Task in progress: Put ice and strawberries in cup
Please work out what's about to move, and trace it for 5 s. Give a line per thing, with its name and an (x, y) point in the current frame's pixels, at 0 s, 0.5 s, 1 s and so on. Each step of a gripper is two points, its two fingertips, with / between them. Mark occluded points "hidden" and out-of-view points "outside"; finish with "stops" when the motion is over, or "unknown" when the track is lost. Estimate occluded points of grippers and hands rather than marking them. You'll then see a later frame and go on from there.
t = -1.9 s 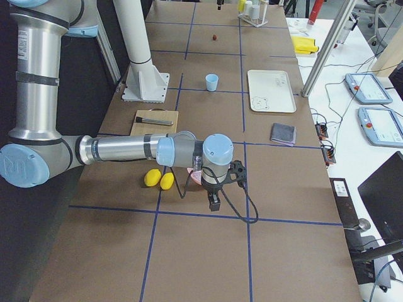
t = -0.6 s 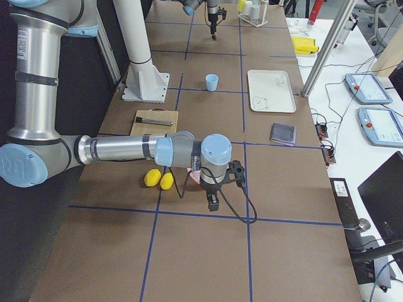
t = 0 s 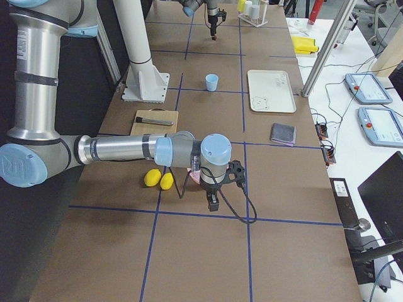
small red strawberry: (215, 37) (215, 37) (214, 34) (214, 30) (214, 26) (215, 23) (213, 35) (212, 49) (212, 63) (212, 73) (211, 77)
right gripper (far arm): (214, 40)/(214, 36) (214, 40)/(214, 37) (214, 37)/(214, 34) (214, 32)/(214, 30) (214, 27)/(214, 25) (215, 24)/(215, 22) (213, 36)/(213, 35) (212, 50)/(212, 48) (212, 64)/(212, 62) (213, 73)/(213, 70) (213, 73)/(213, 70)

